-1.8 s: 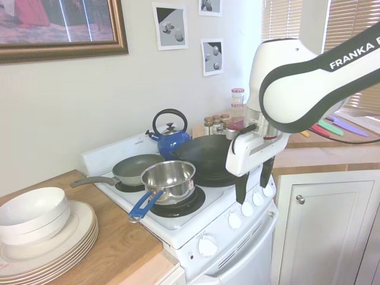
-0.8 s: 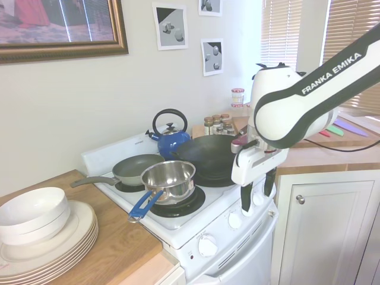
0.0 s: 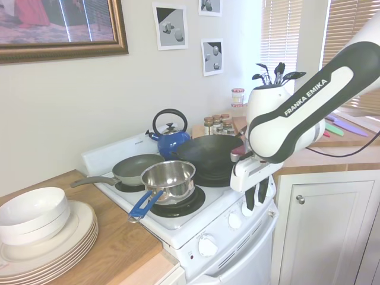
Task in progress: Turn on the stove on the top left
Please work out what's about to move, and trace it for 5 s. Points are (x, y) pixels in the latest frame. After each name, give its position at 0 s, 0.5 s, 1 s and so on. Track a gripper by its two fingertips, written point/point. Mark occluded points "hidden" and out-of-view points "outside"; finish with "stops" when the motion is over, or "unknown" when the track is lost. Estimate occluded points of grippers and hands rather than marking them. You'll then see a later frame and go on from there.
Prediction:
gripper: (259, 202)/(252, 207) (257, 203)/(254, 205) (255, 204)/(255, 204) (253, 201)/(253, 201) (250, 201)/(250, 201) (248, 203)/(248, 203) (247, 206)/(247, 206) (246, 208)/(246, 208) (244, 209)/(244, 209) (249, 216)/(249, 216) (251, 216)/(251, 216)

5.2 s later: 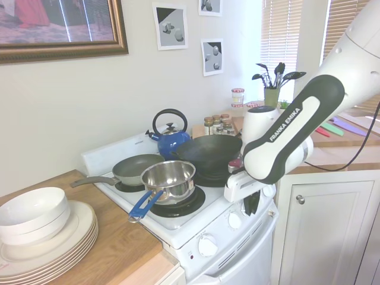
gripper: (250, 212)/(250, 212) (247, 208)/(247, 208) (246, 209)/(246, 209) (245, 210)/(245, 210) (247, 214)/(247, 214) (249, 216)/(249, 216) (246, 216)/(246, 216) (246, 204)/(246, 204) (248, 201)/(248, 201) (250, 201)/(243, 205) (253, 199)/(239, 209)

